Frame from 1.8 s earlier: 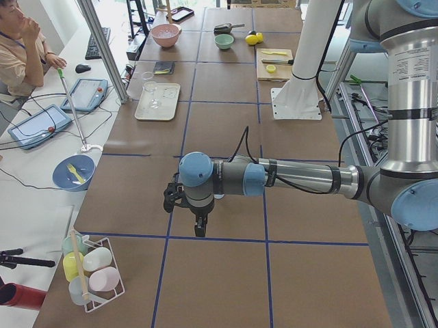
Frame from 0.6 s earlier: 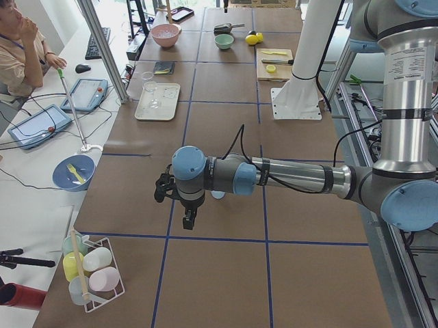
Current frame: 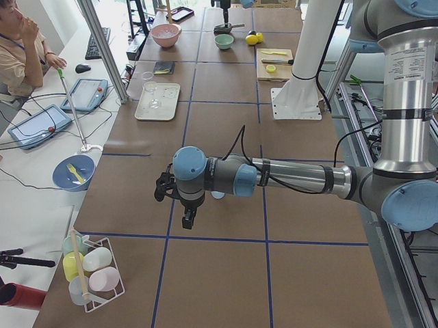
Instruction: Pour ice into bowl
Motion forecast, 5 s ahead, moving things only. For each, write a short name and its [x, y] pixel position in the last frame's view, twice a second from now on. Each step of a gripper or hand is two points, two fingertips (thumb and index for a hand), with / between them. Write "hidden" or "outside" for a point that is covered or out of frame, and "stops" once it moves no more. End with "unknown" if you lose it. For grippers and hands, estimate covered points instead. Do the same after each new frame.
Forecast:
green bowl: [224, 42] [224, 42] [224, 42] [223, 43] [223, 58] [223, 74] [223, 88] [224, 102] [224, 107] stops
hand on the left: [22, 20]/[24, 16] [21, 20]/[24, 17] [21, 21]/[23, 18] [22, 24]/[24, 20] [20, 20]/[19, 14] [20, 18]/[18, 11] [27, 22]/[27, 16] [34, 26]/[37, 21] [27, 25]/[28, 21] [15, 24]/[13, 19] [7, 23]/[2, 18]
robot's left gripper: [191, 224]/[197, 200] [189, 223]/[196, 200] [189, 223]/[196, 200] [188, 221]/[196, 198] [183, 204]/[194, 182] [180, 197]/[194, 177] [185, 188]/[202, 171] [191, 192]/[208, 176] [187, 194]/[202, 178] [194, 196]/[206, 179] [203, 196]/[213, 179]
robot's right gripper: [226, 30]/[225, 25] [224, 39]/[224, 34] [223, 42]/[224, 39] [223, 42]/[223, 41] [222, 51]/[222, 50] [228, 78]/[228, 77] [233, 94]/[233, 94] [230, 103]/[230, 103] [228, 104]/[228, 103] [222, 100]/[228, 97] [220, 80]/[229, 77]

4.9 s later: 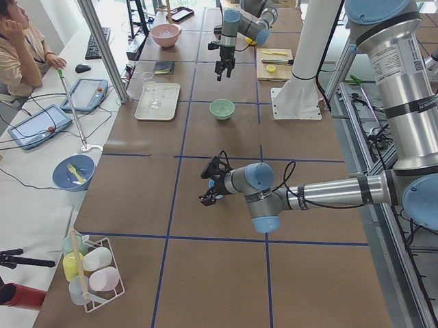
light blue cup: [218, 187] [218, 187] [218, 187] [218, 187] [218, 187] [218, 187] [218, 187] [218, 187] [217, 187] [217, 186] [212, 177]
hand on the left: [7, 23]/[2, 18] [8, 23]/[3, 18] [9, 23]/[4, 18] [10, 23]/[5, 18] [10, 23]/[5, 18] [10, 23]/[5, 18] [15, 24]/[16, 18] [18, 24]/[19, 15] [17, 24]/[18, 15] [16, 24]/[16, 17] [23, 25]/[25, 19]
robot's left gripper: [200, 198]/[211, 180] [211, 194]/[219, 176] [219, 194]/[225, 176] [225, 202]/[229, 184] [226, 199]/[229, 181] [220, 198]/[223, 180] [218, 197]/[220, 180] [216, 196]/[219, 180] [213, 198]/[215, 181] [212, 199]/[213, 182] [209, 197]/[211, 185]

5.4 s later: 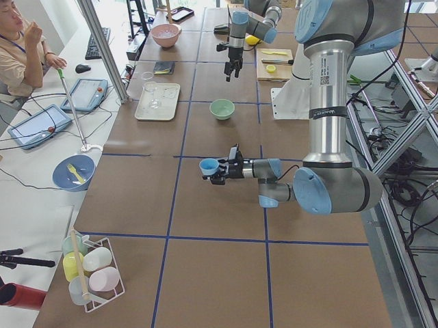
light blue cup: [209, 168] [209, 146] [209, 124] [209, 107] [212, 107] [215, 107] [218, 103] [218, 103] [219, 111] [214, 120] [209, 137]
hand on the right: [62, 63]/[65, 67] [62, 63]/[65, 67] [62, 62]/[65, 67] [60, 59]/[63, 63] [52, 43]/[53, 43] [45, 28]/[43, 23] stops
robot's left gripper: [202, 176]/[206, 166] [198, 137]/[204, 130] [199, 111]/[205, 109] [203, 107]/[209, 110] [205, 103]/[211, 111] [209, 102]/[214, 113] [212, 99]/[217, 110] [211, 99]/[216, 110] [212, 109]/[218, 117] [208, 125]/[213, 122] [207, 149]/[209, 139]
robot's right gripper: [228, 83]/[236, 79] [228, 82]/[236, 78] [227, 77]/[235, 74] [226, 77]/[234, 73] [226, 77]/[234, 73] [226, 77]/[234, 73] [226, 77]/[234, 73] [226, 77]/[234, 74] [226, 78]/[234, 74] [225, 77]/[232, 74] [223, 76]/[230, 72]

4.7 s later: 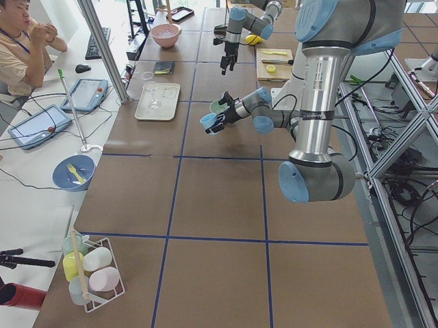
light blue cup: [209, 124] [209, 150] [210, 165] [213, 174] [215, 184] [219, 183] stops
hand on the left: [33, 29]/[38, 24] [32, 29]/[36, 23] [31, 29]/[35, 22] [31, 28]/[34, 22] [31, 28]/[33, 22] [31, 28]/[33, 22] [28, 27]/[29, 20] [23, 26]/[24, 17] [27, 28]/[30, 21] stops
hand on the right: [47, 29]/[45, 25] [45, 28]/[44, 23] [45, 27]/[43, 23] [45, 28]/[44, 23] [46, 28]/[44, 24] [46, 28]/[45, 24] [48, 38]/[46, 37] [51, 53]/[48, 56] [50, 58]/[47, 62] stops
robot's left gripper: [206, 132]/[209, 126] [206, 165]/[208, 154] [203, 177]/[204, 165] [207, 195]/[207, 182] [211, 194]/[211, 182] [214, 193]/[215, 180] [219, 191]/[222, 175] [230, 199]/[237, 185] [232, 207]/[244, 197] [224, 218]/[239, 209] [225, 223]/[240, 214]
robot's right gripper: [223, 77]/[231, 73] [223, 76]/[230, 72] [223, 76]/[229, 72] [227, 80]/[233, 75] [228, 81]/[234, 76] [228, 80]/[233, 76] [228, 79]/[233, 75] [229, 81]/[236, 77] [235, 87]/[241, 83] [229, 100]/[236, 95] [222, 109]/[229, 104]

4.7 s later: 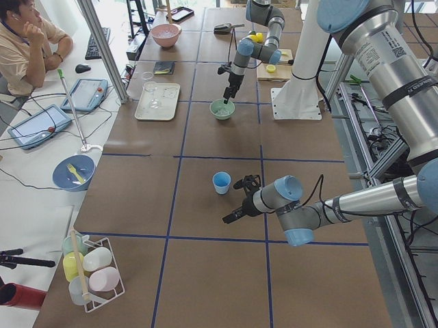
green bowl: [222, 109] [220, 107] [218, 103] [221, 79] [224, 55] [224, 45] [222, 48] stops
hand on the left: [25, 28]/[28, 23] [24, 28]/[27, 23] [23, 28]/[26, 23] [20, 29]/[20, 24] [18, 31]/[14, 25] stops
robot's left gripper: [224, 221]/[239, 212] [224, 224]/[239, 214] [224, 223]/[239, 214] [226, 226]/[241, 216] [228, 237]/[245, 226] [227, 241]/[244, 230] [226, 241]/[243, 229] [226, 242]/[242, 230] [227, 248]/[242, 233] [224, 239]/[237, 219] [222, 223]/[231, 201]
robot's right gripper: [225, 106]/[232, 100] [222, 110]/[226, 107] [221, 96]/[222, 96] [213, 65]/[213, 65] [222, 48]/[222, 48] [224, 46]/[224, 45] [221, 48]/[222, 48] [221, 44]/[222, 42] [219, 29]/[221, 26] [221, 17]/[221, 12] [225, 7]/[224, 2]

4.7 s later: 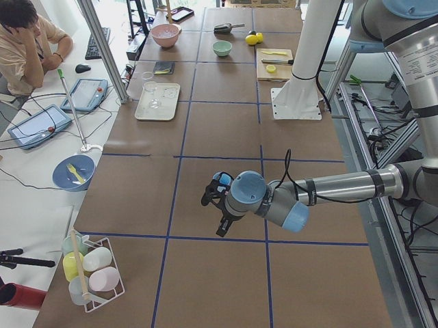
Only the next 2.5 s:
robot's left gripper: [221, 231]/[232, 210] [223, 220]/[231, 197] [224, 211]/[233, 190] [229, 214]/[238, 192] [234, 229]/[239, 203] [232, 230]/[238, 205]

